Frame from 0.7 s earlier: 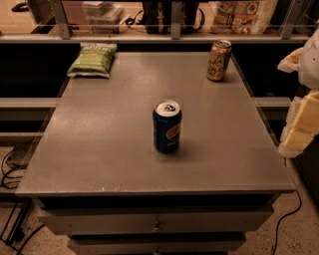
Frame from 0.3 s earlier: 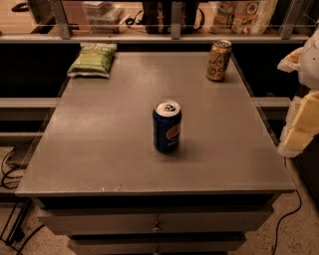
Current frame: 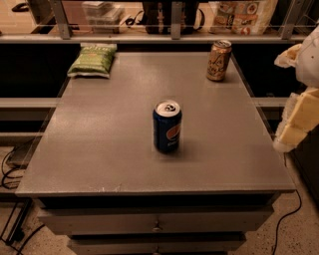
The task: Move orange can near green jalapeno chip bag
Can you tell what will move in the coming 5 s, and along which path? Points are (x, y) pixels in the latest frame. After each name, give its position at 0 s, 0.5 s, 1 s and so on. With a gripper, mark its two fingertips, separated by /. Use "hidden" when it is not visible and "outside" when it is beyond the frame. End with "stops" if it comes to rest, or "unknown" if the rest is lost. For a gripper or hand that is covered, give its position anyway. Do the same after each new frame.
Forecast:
robot gripper: (282, 147)/(280, 135) (268, 126)/(268, 114) (260, 111)/(262, 99) (251, 100)/(255, 89) (237, 93)/(241, 83) (225, 87)/(231, 77) (222, 81)/(228, 71) (218, 75)/(226, 66) (212, 72)/(222, 63) (206, 70)/(217, 60) (200, 67)/(212, 56)

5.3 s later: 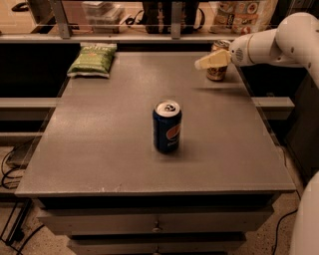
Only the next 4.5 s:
orange can: (219, 60) (217, 57) (210, 52) (195, 43) (185, 38) (169, 42) (151, 45) (136, 49) (125, 56) (124, 61)
robot gripper: (197, 65)/(210, 53) (202, 56)/(209, 48) (197, 49)/(202, 42) (183, 41)/(187, 33) (173, 36)/(177, 28) (157, 41)/(161, 32) (138, 43)/(142, 35) (123, 47)/(127, 39) (112, 53)/(116, 45) (109, 58)/(115, 49)

